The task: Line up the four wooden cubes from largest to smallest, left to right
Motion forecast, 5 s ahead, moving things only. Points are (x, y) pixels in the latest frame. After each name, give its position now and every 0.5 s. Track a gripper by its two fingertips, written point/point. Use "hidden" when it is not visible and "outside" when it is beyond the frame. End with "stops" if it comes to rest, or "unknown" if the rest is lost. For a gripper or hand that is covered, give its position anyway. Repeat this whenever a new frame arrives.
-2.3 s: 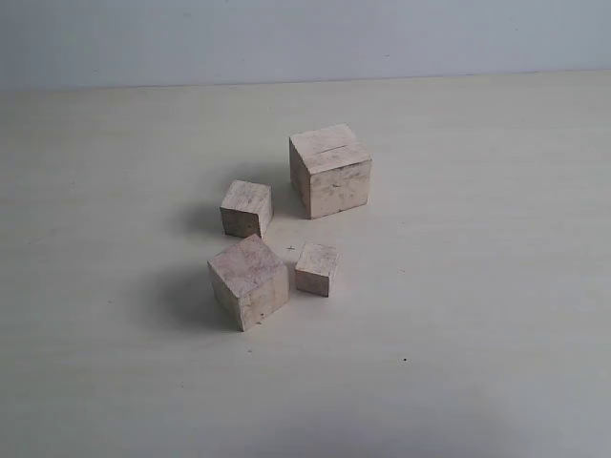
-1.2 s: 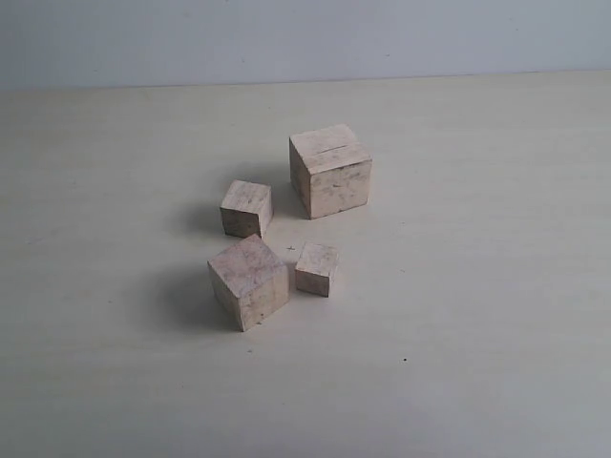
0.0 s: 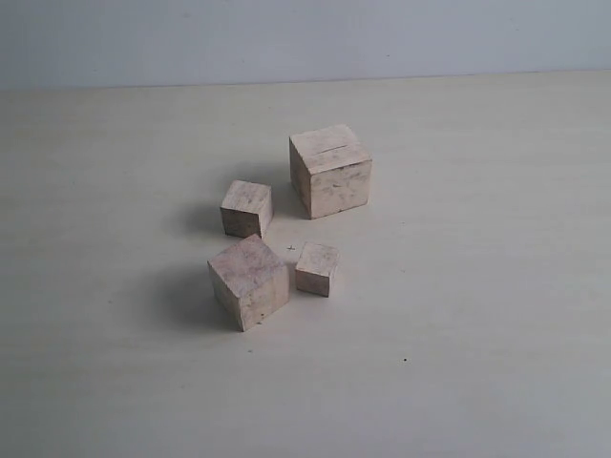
largest wooden cube: (329, 171) (329, 171) (329, 171) (329, 171) (329, 171) (329, 171) (329, 171) (329, 171) (329, 171) (330, 167) (261, 149)
robot's right gripper: outside (421, 101)/(421, 101) outside (323, 76)/(325, 76) (288, 122)/(367, 86) (291, 112)/(366, 84) (289, 141)/(361, 114) (288, 159)/(359, 134) (291, 178)/(361, 154) (298, 176)/(355, 156) (265, 98)/(325, 76)

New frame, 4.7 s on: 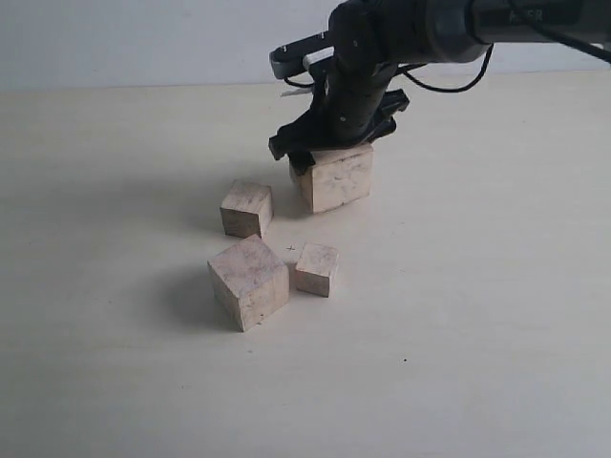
largest wooden cube: (330, 164) (215, 140) (141, 177) (181, 216) (229, 194) (217, 196) (216, 198) (214, 198) (211, 197) (210, 195) (208, 200)
second-smallest wooden cube: (246, 209) (246, 209) (246, 209) (247, 211) (284, 198) stops
robot's right gripper: (300, 169)/(357, 147) (192, 92)/(244, 63) (134, 200)/(145, 138) (179, 245)/(177, 185) (225, 218)/(226, 164) (212, 219)/(218, 167) (210, 222)/(216, 170) (209, 220)/(216, 168) (207, 220)/(214, 168) (204, 218)/(212, 166) (200, 222)/(210, 159)

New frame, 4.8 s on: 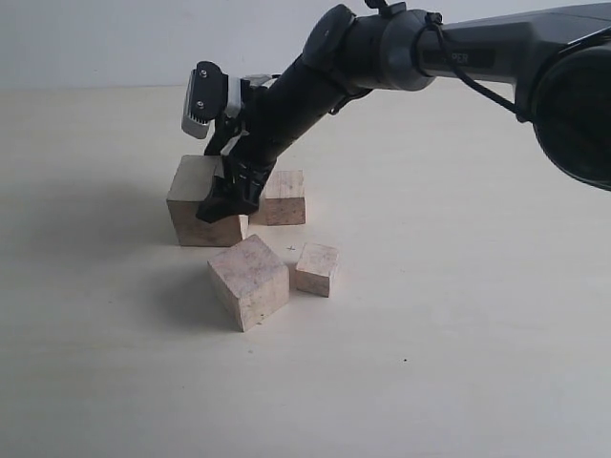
second-largest wooden cube: (248, 281) (248, 281) (248, 281) (248, 281) (248, 281) (248, 281) (248, 281) (248, 281) (248, 281) (248, 281) (251, 245)
robot's right gripper: (201, 219)/(210, 162) (200, 222)/(211, 159) (215, 224)/(220, 159) (217, 209)/(224, 145) (201, 201)/(215, 139) (188, 192)/(208, 132) (178, 116)/(229, 83) (196, 157)/(246, 149) (178, 223)/(248, 193) (213, 277)/(281, 243) (215, 307)/(277, 270)

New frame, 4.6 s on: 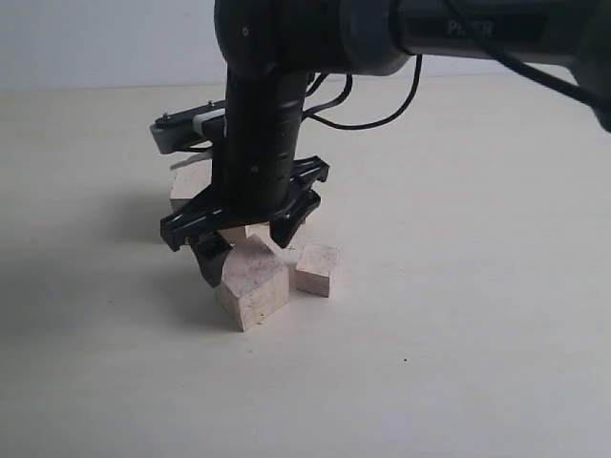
second-largest wooden cube: (248, 281) (252, 239) (256, 197) (263, 176) (277, 186) (291, 196) (300, 194) (304, 181) (300, 180) (287, 183) (284, 186)
second-smallest wooden cube: (284, 198) (284, 198) (284, 198) (284, 198) hidden hidden hidden hidden (298, 165) stops
smallest wooden cube: (317, 269) (318, 268) (319, 268) (321, 266) (326, 263) (330, 260) stops
robot's right gripper: (208, 280)/(275, 245) (216, 308)/(277, 271) (237, 287)/(285, 249) (272, 144)/(314, 109) (286, 196)/(299, 155) (290, 227)/(300, 187) (312, 207)/(325, 168) (299, 210)/(307, 172) (310, 191)/(310, 157) (295, 211)/(291, 177) (289, 203)/(289, 168)

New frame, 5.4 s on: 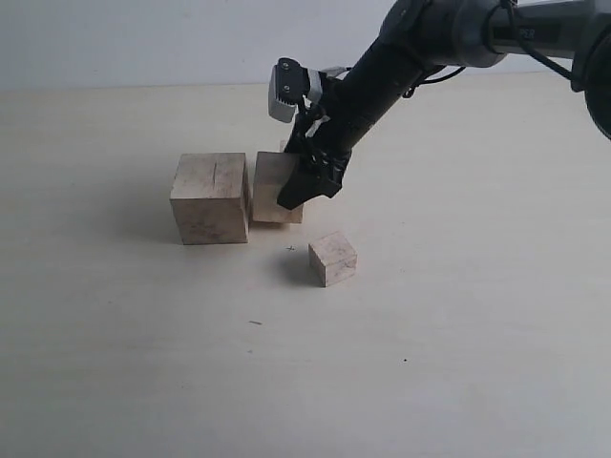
second-largest wooden cube: (279, 187) (278, 193) (276, 198) (274, 201) stops
robot's right gripper: (284, 205)/(284, 171) (283, 210)/(284, 177) (283, 210)/(284, 177) (278, 213)/(280, 176) (274, 198)/(277, 159) (326, 180)/(346, 162) (302, 202)/(314, 196) (302, 201)/(313, 195) (308, 200)/(319, 194) (324, 128)/(339, 123) (274, 119)/(290, 119)

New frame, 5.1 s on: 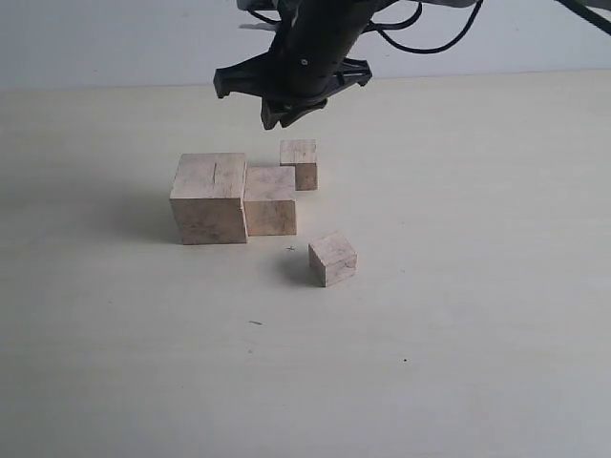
second-smallest wooden cube: (298, 165) (298, 165) (298, 165) (298, 164) (299, 144) (342, 103) (388, 118) (372, 169) (349, 170) (326, 190) (326, 194)
robot's right gripper: (266, 123)/(282, 122) (257, 120)/(321, 105) (256, 131)/(319, 127) (267, 144)/(328, 139) (275, 160)/(325, 156) (311, 76)/(349, 55) (365, 111)/(380, 87) (364, 186)/(364, 158) (334, 181)/(335, 153) (318, 205)/(316, 176) (315, 209)/(314, 180)

